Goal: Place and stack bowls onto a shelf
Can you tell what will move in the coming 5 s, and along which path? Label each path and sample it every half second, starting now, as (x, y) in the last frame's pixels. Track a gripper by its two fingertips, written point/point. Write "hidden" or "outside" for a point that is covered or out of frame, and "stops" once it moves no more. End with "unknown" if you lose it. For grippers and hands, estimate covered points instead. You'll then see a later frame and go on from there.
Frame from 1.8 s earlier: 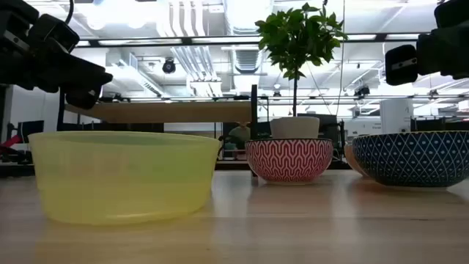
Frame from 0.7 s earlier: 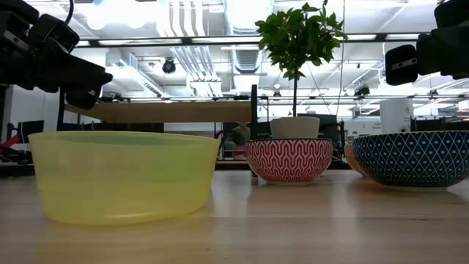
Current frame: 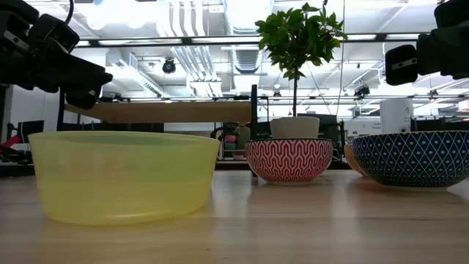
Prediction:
robot's left gripper: (109, 78)/(103, 74) (109, 78)/(103, 73) (110, 77)/(104, 73) outside outside outside (130, 53)/(133, 47) (76, 106)/(79, 105) (93, 129)/(99, 132) (92, 151)/(96, 161) (94, 160)/(95, 163)
robot's right gripper: (425, 48)/(418, 51) (425, 48)/(418, 51) (425, 48)/(418, 51) (386, 29)/(382, 33) (375, 24)/(371, 28) outside/(361, 3) (353, 10)/(351, 14) outside outside outside outside

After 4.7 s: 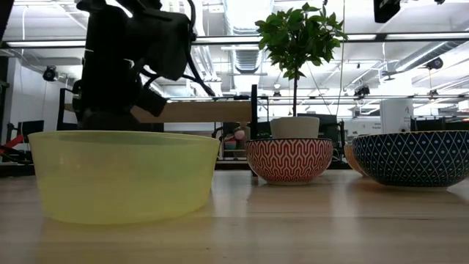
orange plastic bowl: hidden hidden (70, 111) (137, 38) (130, 67) (124, 88) (128, 94) (128, 96) stops
robot's left gripper: (94, 156)/(96, 164) (87, 163)/(87, 163) (48, 111)/(48, 111) (142, 7)/(142, 7) (133, 65)/(133, 65) (129, 85)/(129, 85) (131, 87)/(132, 88) (132, 77)/(132, 78) (120, 89)/(119, 91) (136, 85)/(136, 85) (163, 11)/(159, 8)
robot's right gripper: outside outside outside outside outside outside outside outside outside outside (316, 3)/(314, 6)

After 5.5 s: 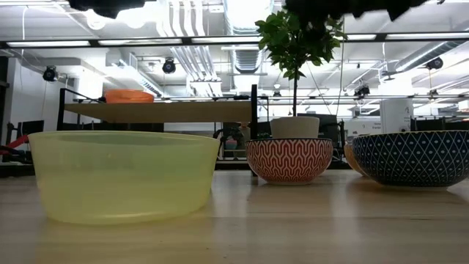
red patterned bowl: (289, 161) (289, 161) (289, 161) (289, 161) (289, 161) (289, 161) (289, 161) (289, 161) (289, 161) (290, 144) (267, 86)
robot's left gripper: (140, 1)/(139, 1) outside outside stops
robot's right gripper: outside outside/(275, 0) (298, 61)/(297, 65) (298, 87)/(297, 91) (266, 78)/(265, 83) (231, 17)/(230, 24) (260, 40)/(258, 44) (272, 52)/(266, 64) (295, 138)/(288, 140) (300, 155)/(300, 155) (286, 41)/(286, 42)

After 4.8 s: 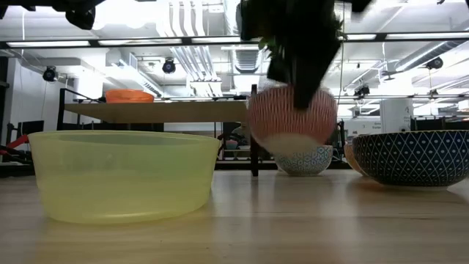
red patterned bowl: (292, 120) (229, 34) (204, 36) (202, 72) (201, 82) (199, 86) (197, 90) stops
robot's left gripper: outside outside outside outside outside outside outside outside (125, 3)/(125, 3) (145, 36)/(145, 36) (167, 78)/(167, 78)
robot's right gripper: (303, 100)/(303, 101) outside (202, 42)/(202, 42) (202, 77)/(202, 77) (200, 78)/(200, 78) (203, 82)/(203, 81) (205, 84)/(205, 83) (212, 66)/(212, 66) (231, 52)/(230, 53) (263, 38)/(262, 39) (282, 18)/(281, 19)

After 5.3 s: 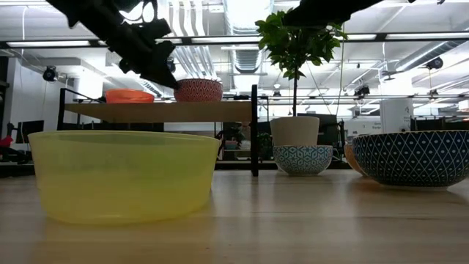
lime green plastic bowl: hidden hidden hidden hidden hidden hidden (132, 51) (122, 63) (128, 75) (129, 81) (130, 81)
robot's left gripper: (176, 86)/(176, 86) (181, 82)/(181, 82) (155, 84)/(155, 84) (150, 136)/(145, 134) (150, 166)/(144, 169) (144, 150)/(143, 150) (133, 45)/(133, 45) (125, 59)/(125, 59) (134, 74)/(134, 74) (137, 77)/(137, 77) (139, 77)/(139, 77)

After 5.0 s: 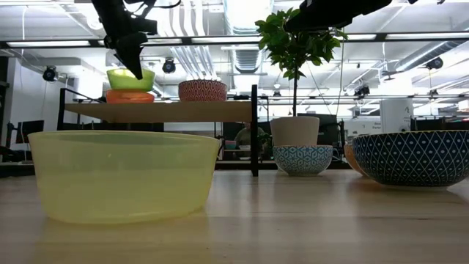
lime green plastic bowl: (130, 81) (130, 85) (130, 85) (130, 85) (130, 90) (130, 94) stops
robot's left gripper: (139, 77)/(139, 77) (138, 77)/(140, 78) (137, 69)/(139, 70) (143, 61)/(143, 61) (137, 76)/(137, 76) (147, 59)/(147, 59) (140, 9)/(140, 9) outside outside outside outside
robot's right gripper: (286, 23)/(284, 24) (286, 23)/(284, 24) (285, 23)/(284, 24) (285, 23)/(284, 24) (285, 22)/(284, 23) (282, 25)/(281, 26) (277, 48)/(278, 49) (323, 88)/(324, 89) (366, 118)/(377, 121) (358, 151)/(369, 151) (361, 140)/(362, 140)

